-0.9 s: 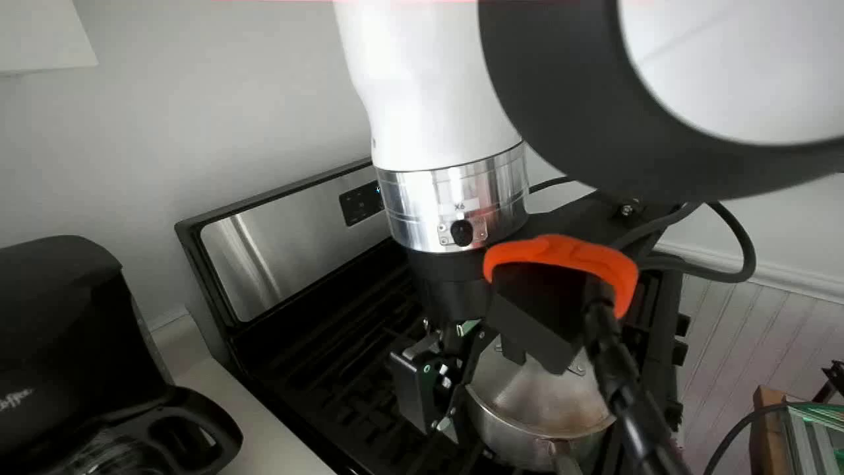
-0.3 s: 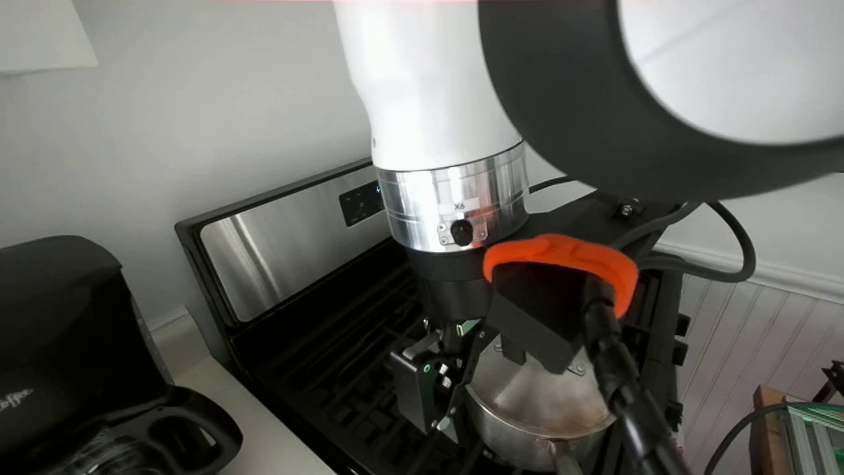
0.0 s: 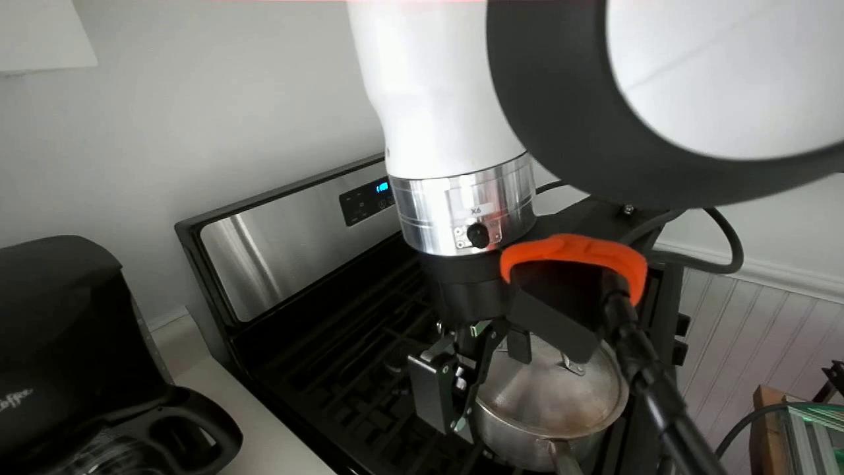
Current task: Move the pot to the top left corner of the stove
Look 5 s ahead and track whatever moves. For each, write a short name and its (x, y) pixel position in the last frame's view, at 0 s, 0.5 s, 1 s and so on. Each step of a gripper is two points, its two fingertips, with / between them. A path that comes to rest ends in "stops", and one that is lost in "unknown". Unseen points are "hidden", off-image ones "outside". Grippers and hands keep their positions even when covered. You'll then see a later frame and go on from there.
steel pot with lid: (543, 393) (543, 393) (543, 393) (543, 393) (543, 393) (543, 393) (543, 393) (540, 394) (539, 395) (517, 396) (501, 394)
gripper: (518, 358)/(467, 428) (546, 385)/(507, 463) (628, 417)/outside (657, 451)/outside (657, 456)/outside (617, 460)/outside outside outside outside outside (578, 474)/outside

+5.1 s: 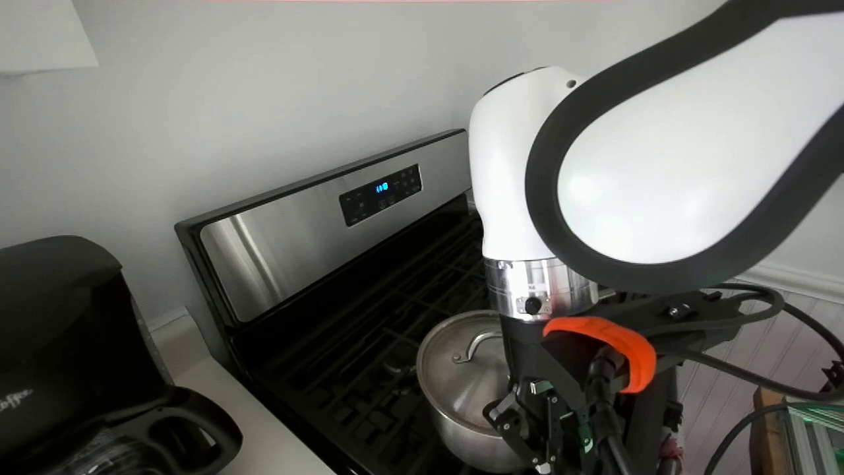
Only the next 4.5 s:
steel pot with lid: (498, 393) (487, 387) (475, 380) (458, 372) (441, 363) (428, 356) stops
gripper: (576, 472)/outside (556, 448)/(535, 458) (545, 452)/(524, 463) (523, 438)/(503, 449) (498, 422)/(478, 432) (478, 409)/(458, 418) (479, 398)/(437, 416) (481, 366)/(415, 393) (495, 281)/(428, 308) (519, 214)/(454, 242)

